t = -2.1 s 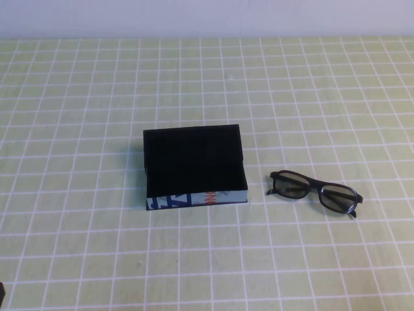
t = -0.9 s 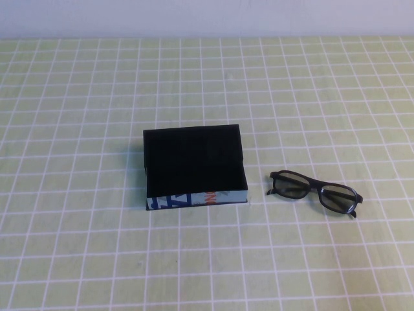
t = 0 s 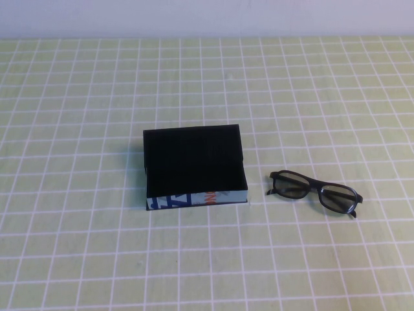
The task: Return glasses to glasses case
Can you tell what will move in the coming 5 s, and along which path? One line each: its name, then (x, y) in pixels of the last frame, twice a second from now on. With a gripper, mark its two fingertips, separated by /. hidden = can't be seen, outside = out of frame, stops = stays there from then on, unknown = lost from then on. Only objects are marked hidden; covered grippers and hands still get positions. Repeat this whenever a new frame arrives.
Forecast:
black tinted glasses: (315, 192) (315, 192) (315, 192) (315, 192) (315, 192) (316, 192) (300, 189) (259, 183) (219, 176) (195, 175) (197, 179)
robot's left gripper: outside outside outside outside (28, 204)/(28, 204) (30, 203)/(30, 203) (31, 205)/(31, 205) (31, 203)/(31, 203) (31, 201)/(31, 201) (31, 200)/(31, 200) (48, 209)/(48, 209)
robot's right gripper: outside outside outside outside (314, 181)/(326, 168) (307, 190)/(321, 174) (310, 175)/(311, 173) (232, 114)/(233, 112) (195, 168)/(195, 166) (195, 175)/(196, 168) (183, 137)/(185, 133)

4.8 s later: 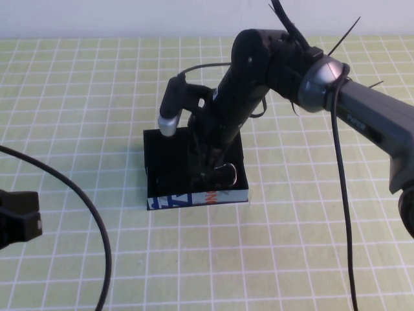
black glasses case: (195, 167) (195, 167) (195, 167) (194, 169) (194, 171) (194, 177) (192, 182) stops
robot's left gripper: (32, 201)/(32, 201) (117, 207)/(117, 207) (164, 210)/(164, 210) (171, 205)/(171, 205) (169, 203)/(169, 203) (152, 157)/(152, 157) (60, 154)/(60, 154) outside outside outside outside
robot's right gripper: (190, 168)/(193, 155) (212, 102)/(212, 102) (253, 122)/(253, 122) (228, 134)/(228, 134) (210, 138)/(210, 138) (194, 155)/(194, 155) (183, 177)/(183, 177) (234, 56)/(234, 56) outside outside outside

